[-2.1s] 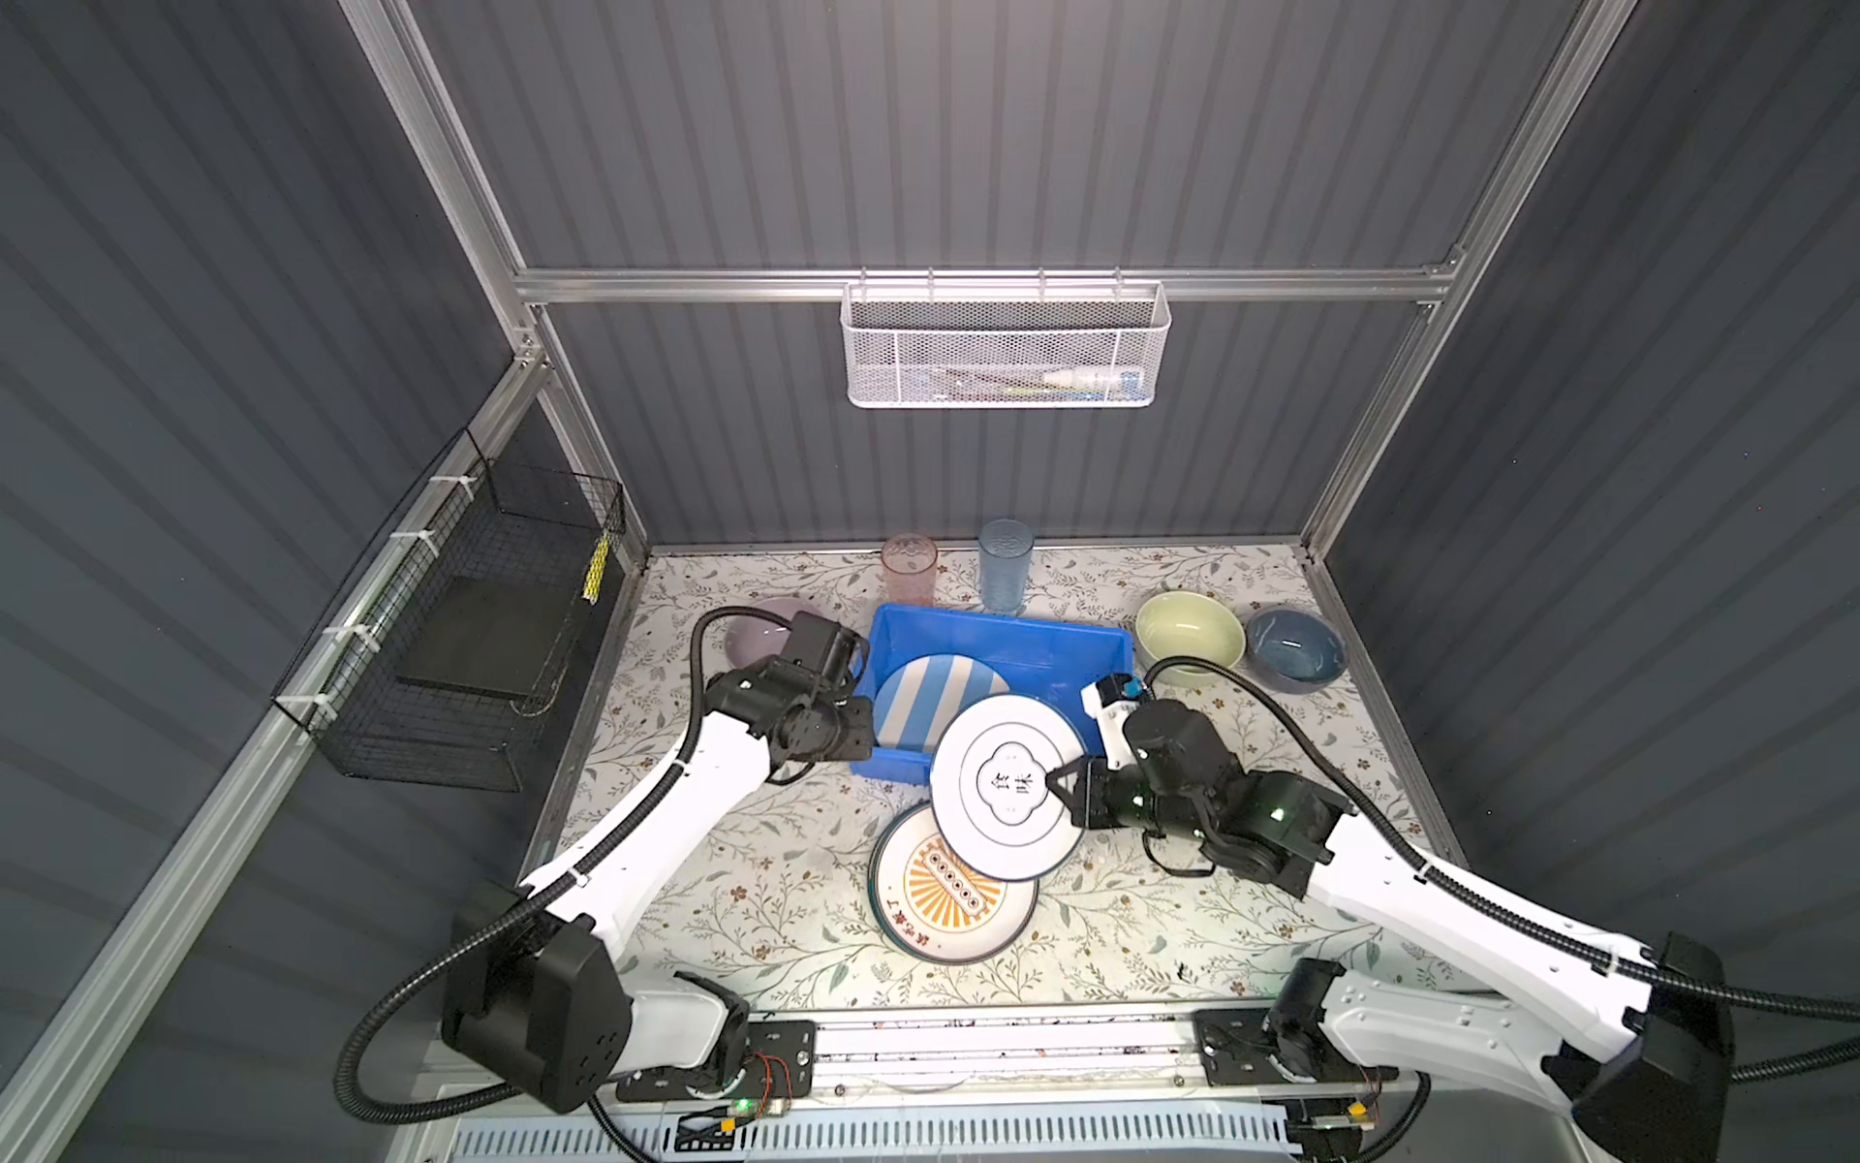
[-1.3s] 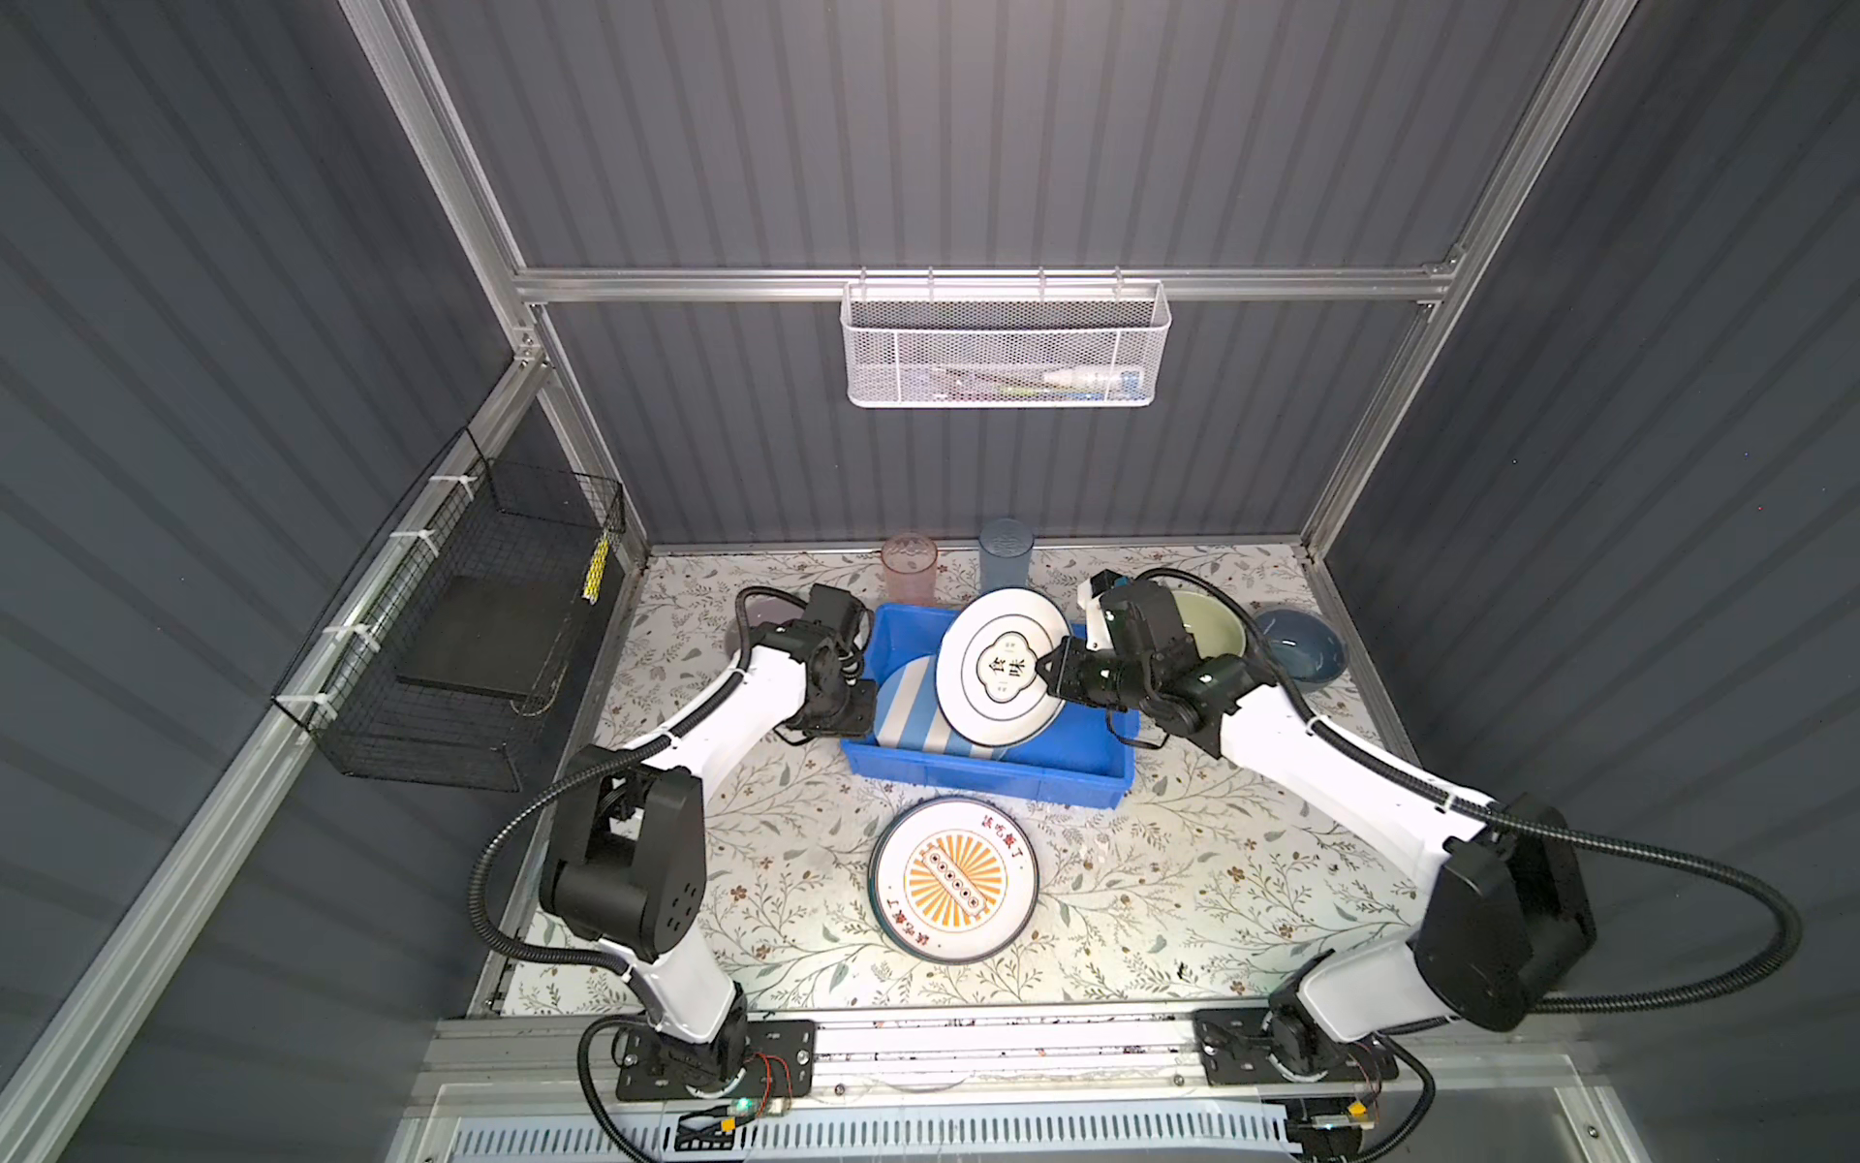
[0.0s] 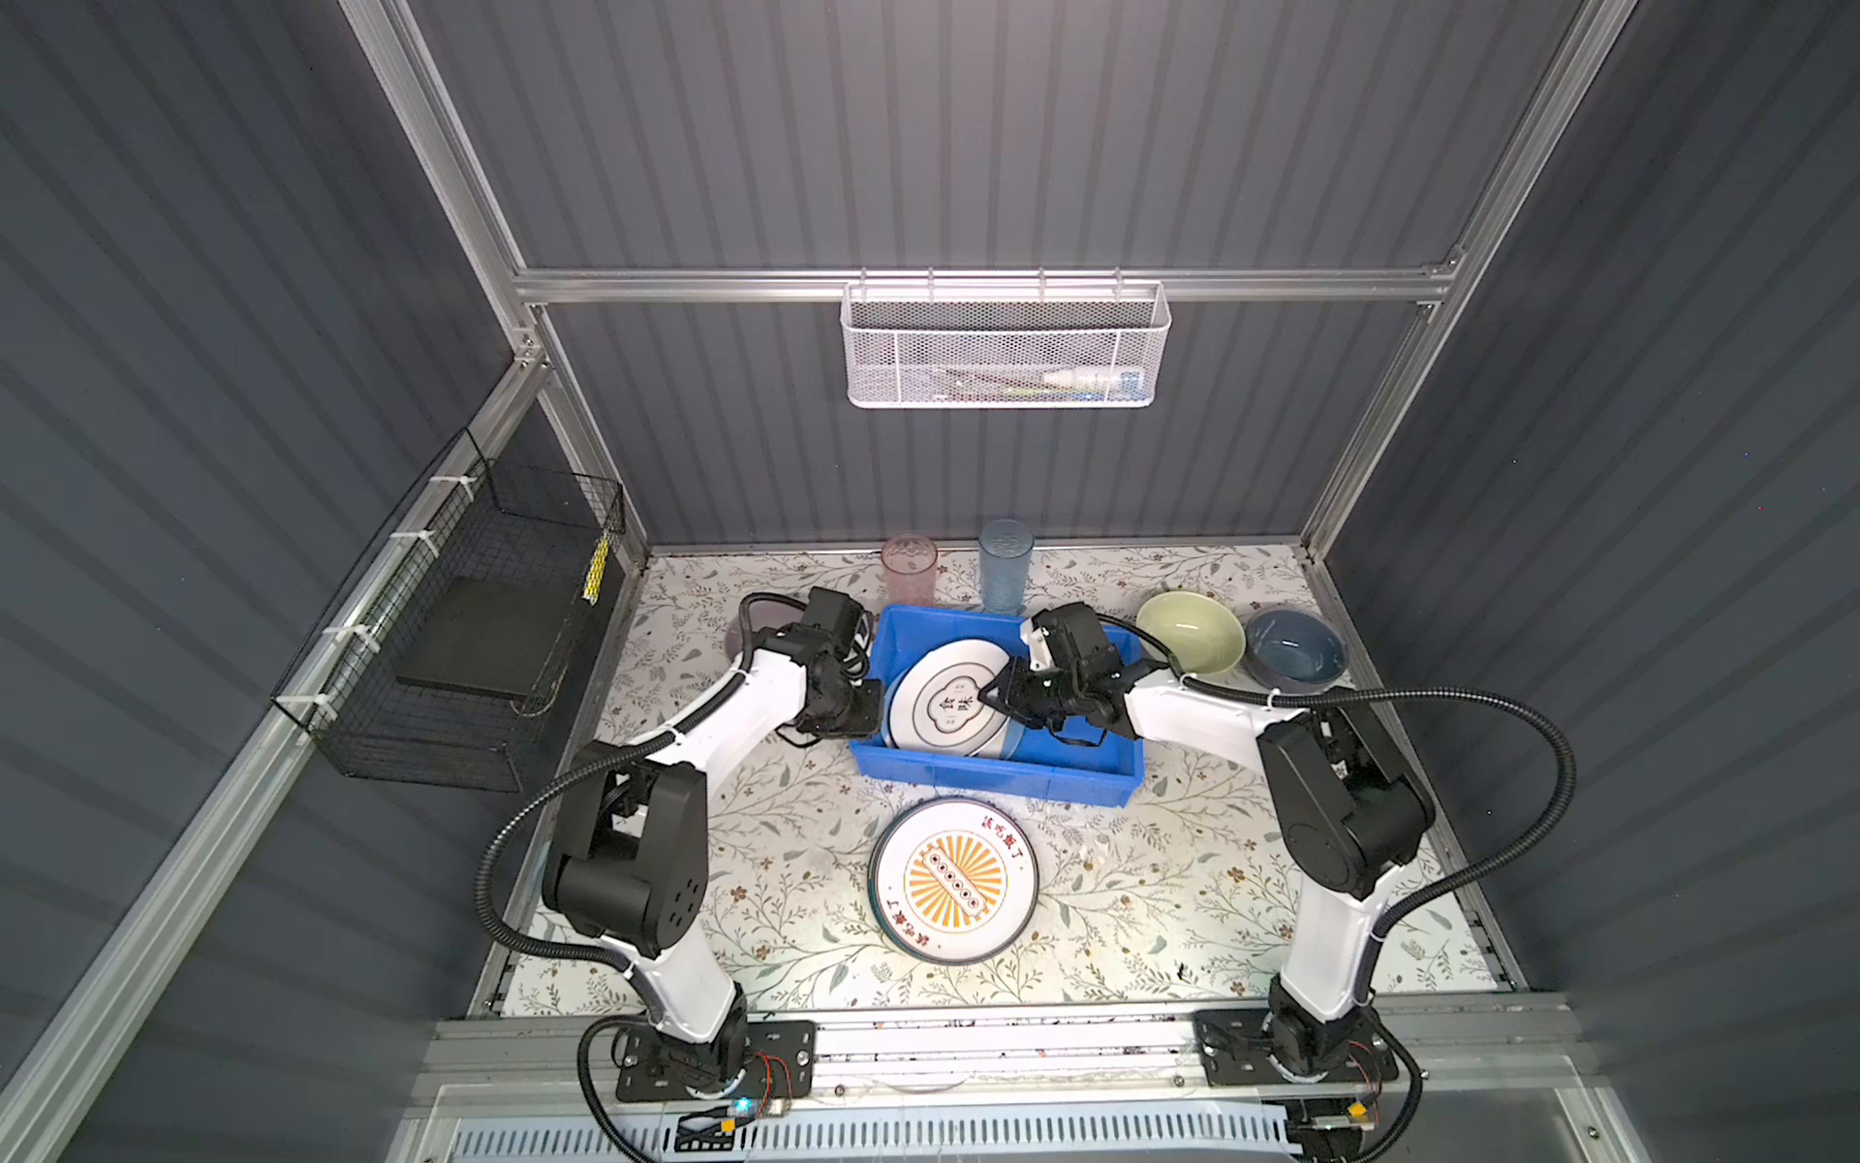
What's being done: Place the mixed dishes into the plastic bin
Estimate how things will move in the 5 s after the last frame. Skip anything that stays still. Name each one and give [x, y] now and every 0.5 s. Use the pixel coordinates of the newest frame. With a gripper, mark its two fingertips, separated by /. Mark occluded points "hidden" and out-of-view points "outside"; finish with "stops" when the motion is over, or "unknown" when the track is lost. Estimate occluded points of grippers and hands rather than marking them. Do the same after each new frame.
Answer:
robot's left gripper: [861, 728]/[878, 728] [861, 729]/[878, 728] [861, 728]/[879, 728] [859, 727]/[880, 727] [841, 717]/[875, 717] [823, 775]/[869, 773] [864, 864]/[898, 863] [870, 874]/[895, 872] stops
robot's right gripper: [977, 697]/[990, 704] [991, 702]/[1015, 711] [992, 703]/[1021, 711] [988, 707]/[1023, 714] [998, 685]/[1044, 691] [1024, 709]/[1068, 711] [1036, 791]/[1072, 786] [1041, 876]/[1076, 871] [1024, 878]/[1059, 874] [1015, 876]/[1049, 873] [1012, 873]/[1043, 871]

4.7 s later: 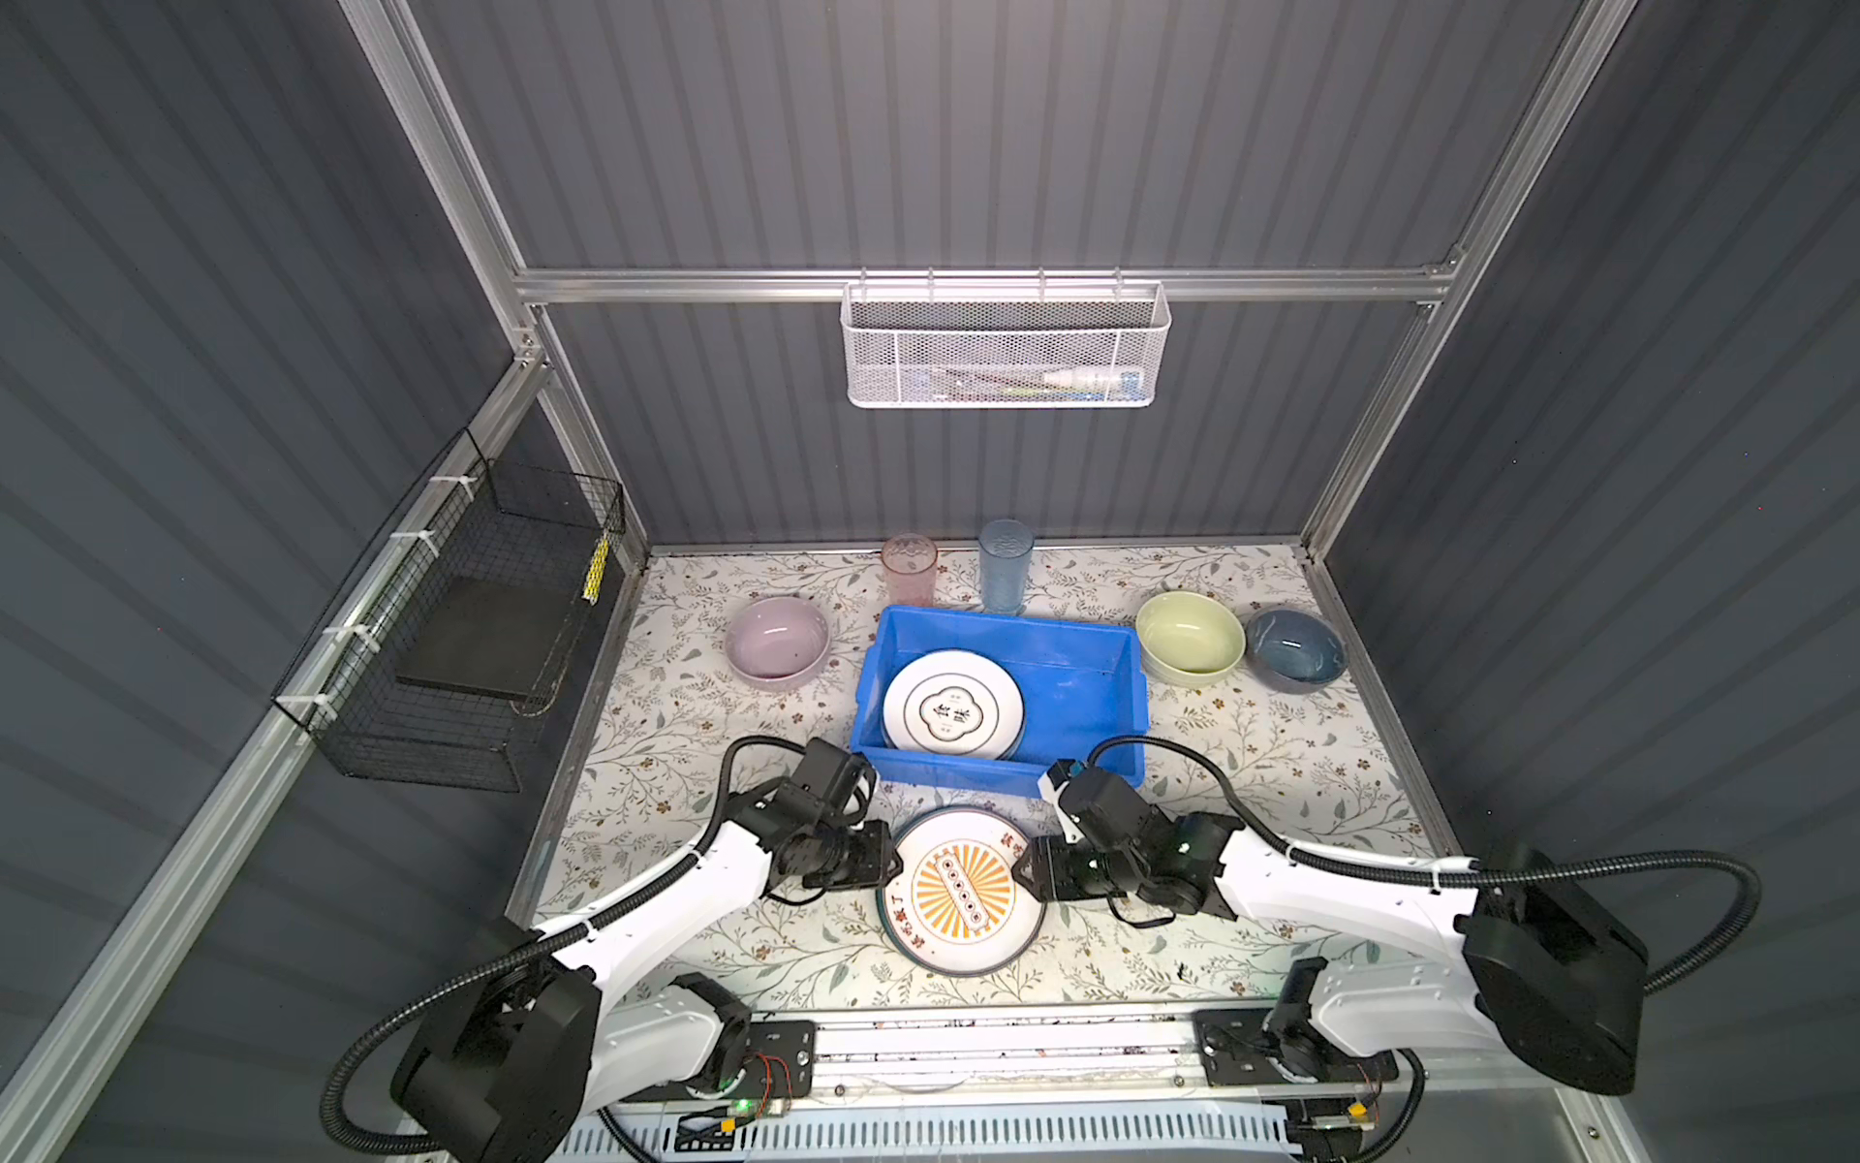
orange sunburst plate: [962, 887] [960, 889] [953, 890] [945, 890] [947, 888] [942, 889] [933, 893] [926, 890] [929, 886] [953, 858] [997, 834]
robot's left gripper: [880, 872]/[902, 869] [880, 872]/[901, 870] [876, 878]/[895, 876] [874, 887]/[891, 885] [877, 884]/[892, 882] [873, 886]/[890, 883] [865, 883]/[886, 880] [868, 870]/[886, 868] [881, 860]/[886, 860] [908, 831]/[912, 831] [946, 799]/[950, 799]
robot's right gripper: [1014, 874]/[1046, 872] [1014, 876]/[1042, 874] [1012, 875]/[1034, 875] [1002, 866]/[1021, 867] [1004, 864]/[1023, 864] [999, 865]/[1016, 865] [992, 876]/[1008, 874] [974, 877]/[992, 873] [971, 870]/[996, 866] [992, 840]/[1030, 832] [1059, 822]/[1084, 820]

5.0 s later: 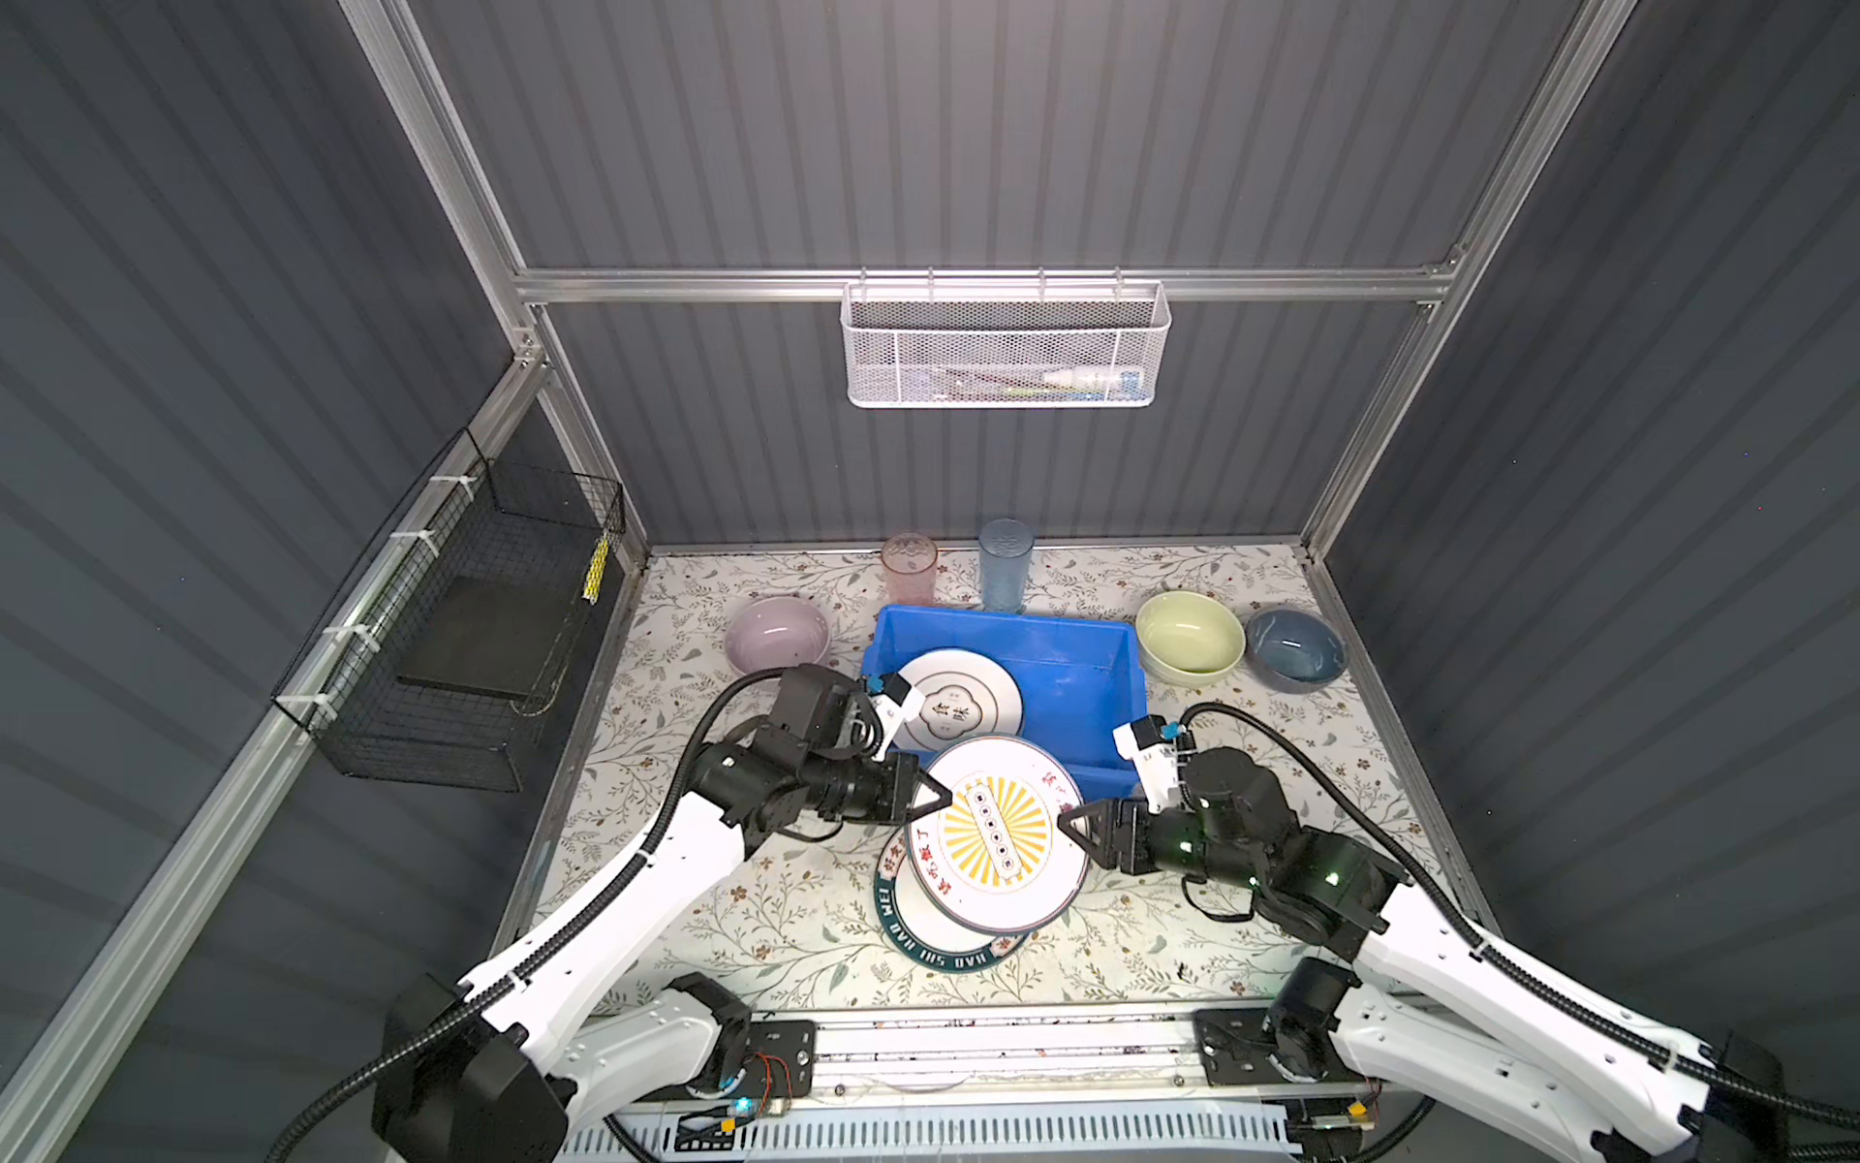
orange sunburst plate: [997, 834] [1008, 805] [999, 791] [1002, 761] [1004, 702] [979, 662] [955, 672] [951, 679] [954, 696] stops
robot's left gripper: [946, 799]/[950, 799] [959, 772]/[962, 772] [940, 766]/[948, 766] [899, 766]/[926, 765] [843, 775]/[877, 773] [828, 764]/[858, 762] [842, 741]/[865, 739] [851, 740]/[871, 739] stops
robot's right gripper: [1059, 822]/[1084, 820] [1060, 822]/[1069, 822] [1055, 809]/[1057, 810] [1061, 776]/[1064, 777] [1062, 710]/[1066, 711] [1026, 671]/[1029, 672] [997, 685]/[1000, 686] [995, 694]/[998, 695] [993, 708]/[1006, 714] [1001, 705]/[1021, 712] [1001, 698]/[1029, 704]

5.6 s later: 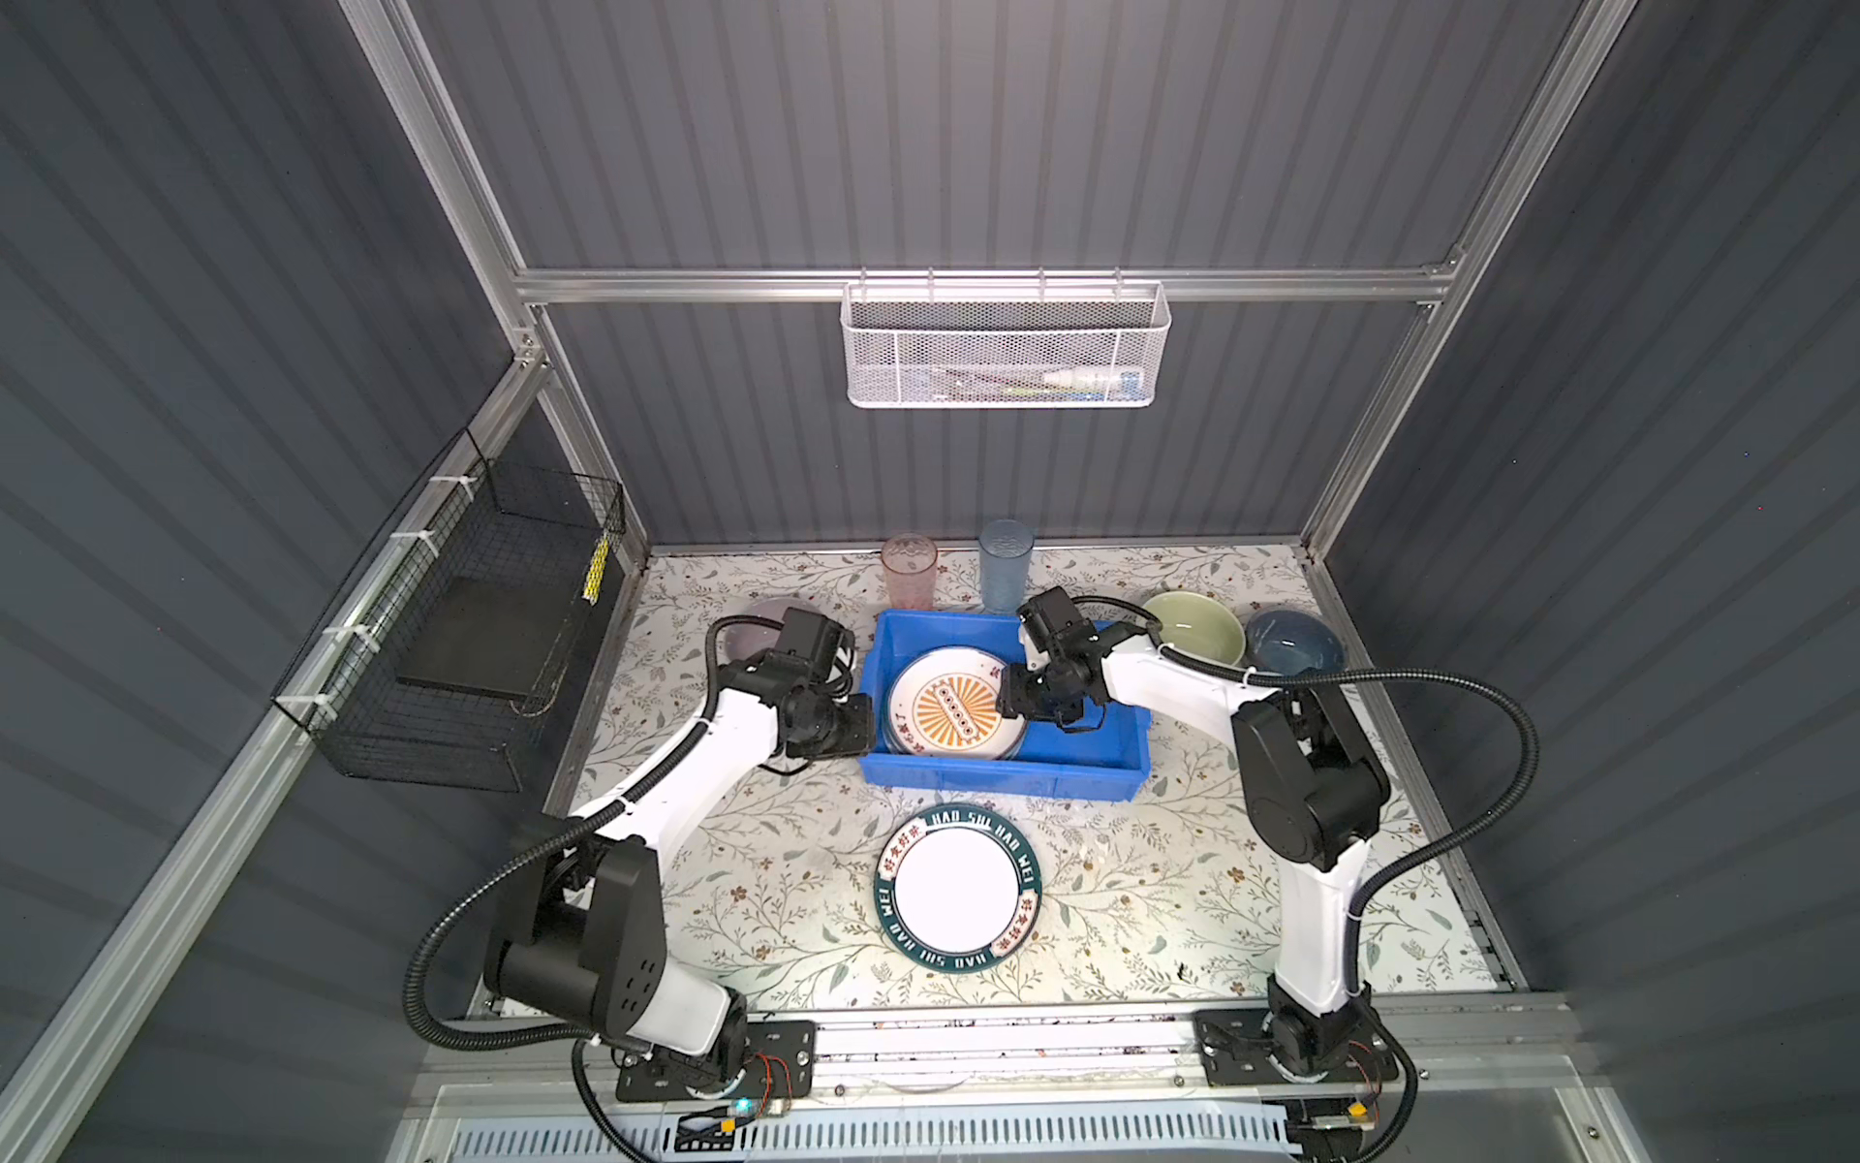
robot's left gripper: [857, 742]/[876, 740] [857, 743]/[875, 742] [834, 736]/[876, 732] [834, 811]/[873, 807] [851, 857]/[883, 853] [859, 885]/[880, 881] [871, 889]/[880, 887] stops
robot's right gripper: [995, 708]/[1029, 711] [983, 711]/[1019, 713] [1002, 686]/[1046, 685] [1048, 767]/[1090, 765] [1037, 844]/[1074, 842] [1016, 864]/[1049, 863] [1003, 869]/[1032, 869] [1007, 873]/[1028, 874] [1010, 868]/[1026, 869] [1016, 865]/[1022, 865] [1028, 861]/[1031, 861]

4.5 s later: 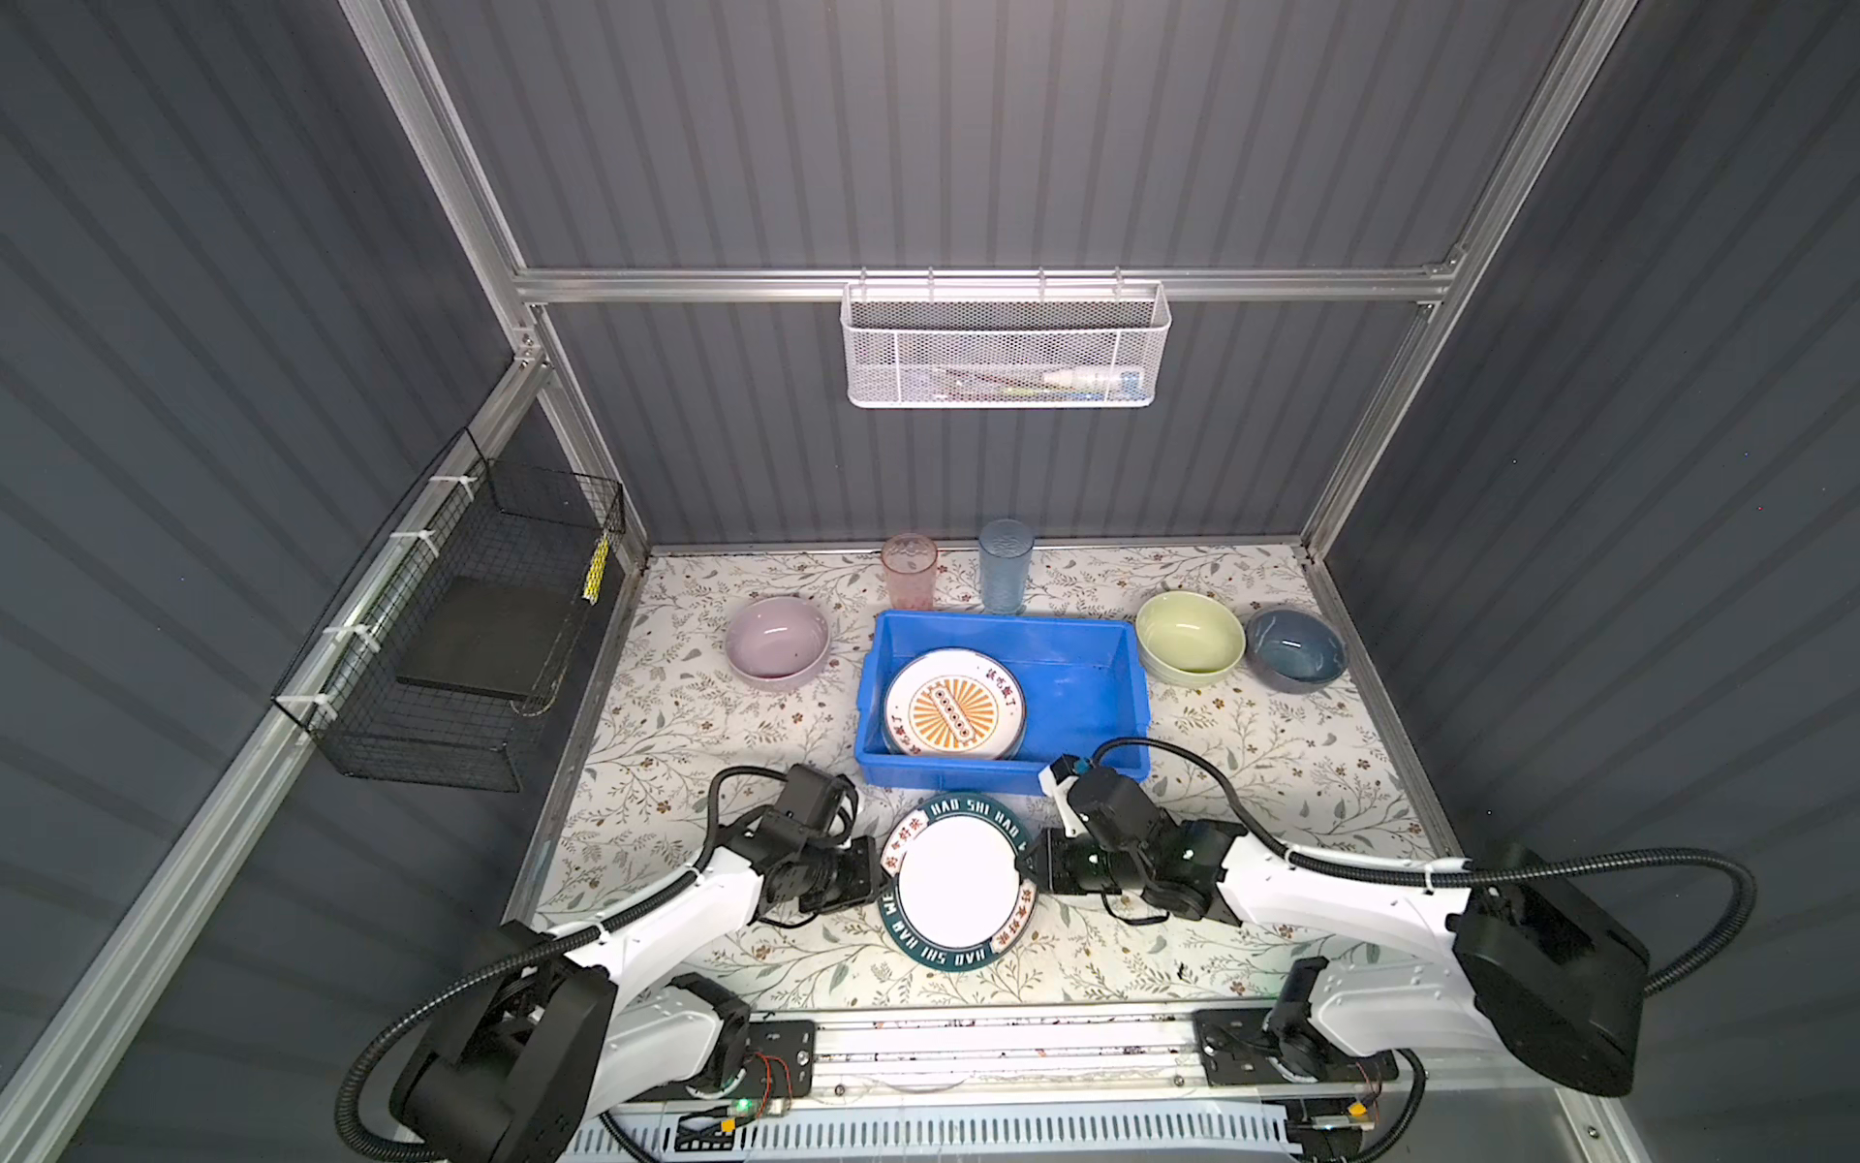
green-rimmed white plate: [959, 878] [971, 877] [995, 847] [1010, 787] [991, 732] [973, 692] [958, 705] stops
robot's left gripper: [882, 888]/[892, 886] [873, 890]/[890, 885] [848, 827]/[886, 819] [841, 753]/[878, 747] [846, 737]/[877, 734] [855, 744]/[877, 742] [864, 743]/[884, 740] [864, 742]/[885, 739] [864, 740]/[886, 737] [862, 739]/[885, 736] [839, 722]/[877, 718]
robot's right gripper: [1016, 865]/[1022, 865] [1028, 861]/[1031, 861] [1058, 834]/[1060, 834] [1095, 752]/[1098, 753] [1061, 684]/[1064, 685] [1028, 692]/[1030, 694] [1014, 703]/[1018, 705] [1004, 696]/[1023, 704] [1000, 695]/[1028, 701] [999, 704]/[1034, 710] [1020, 688]/[1065, 691]

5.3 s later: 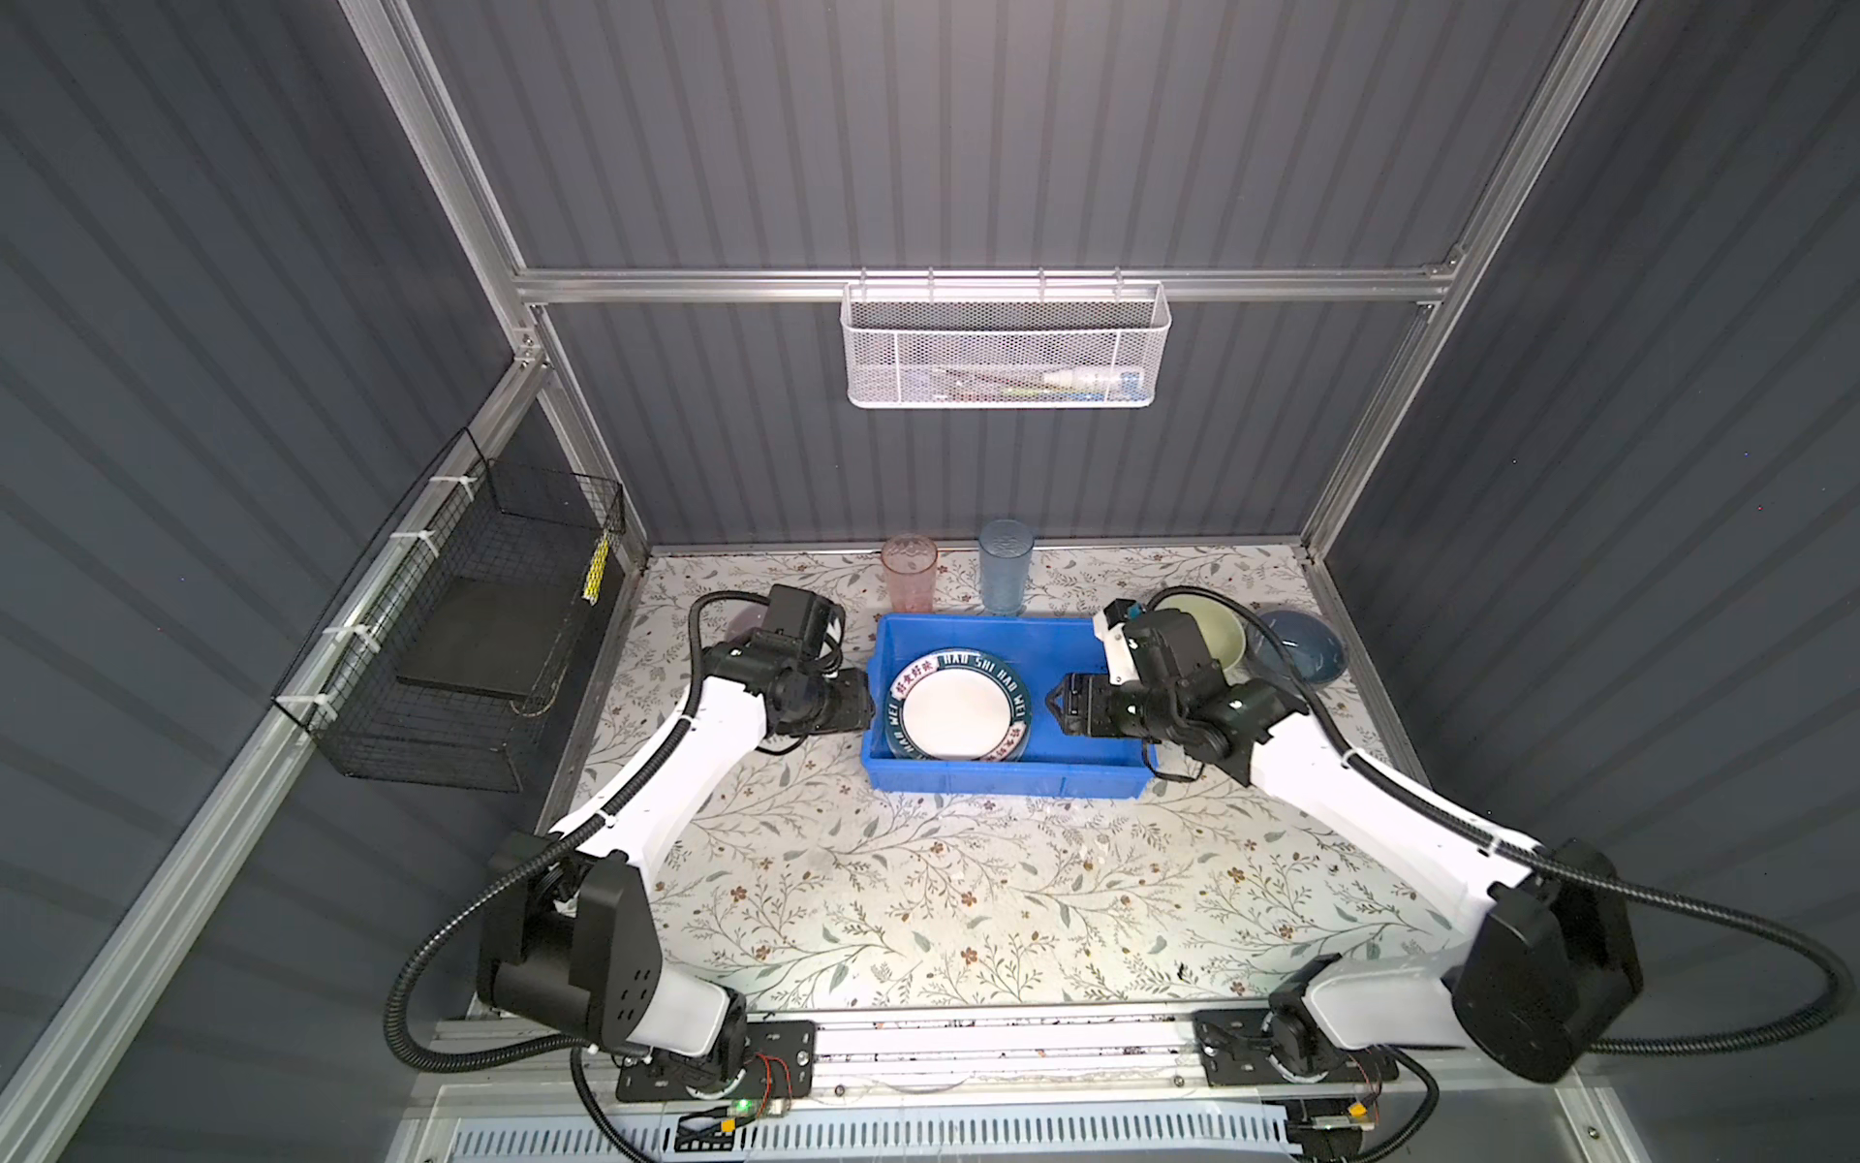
green-rimmed white plate: [956, 712] [956, 713] [954, 717] [947, 744] [939, 788] stops
blue plastic bin: [1008, 704] [1008, 705] [1006, 708] [1001, 734] [997, 773] stops
light green bowl: [1189, 634] [1189, 634] [1189, 634] [1189, 634] [1189, 634] [1189, 634] [1188, 634] [1184, 634] [1156, 644] [1158, 641] [1117, 621]
robot's left gripper: [833, 715]/[872, 710] [848, 733]/[882, 730] [864, 754]/[884, 752] [855, 806]/[870, 805] [835, 850]/[867, 847] [800, 750]/[869, 754] [756, 697]/[830, 698] stops
robot's right gripper: [1048, 700]/[1098, 701] [1129, 714]/[1181, 721] [1131, 755]/[1160, 758] [1137, 797]/[1148, 797] [1130, 826]/[1171, 829] [1183, 710]/[1241, 732] [1191, 656]/[1235, 683] [1182, 664]/[1217, 689] [1192, 672]/[1202, 678] [1196, 683]/[1201, 686] [1208, 613]/[1214, 615]

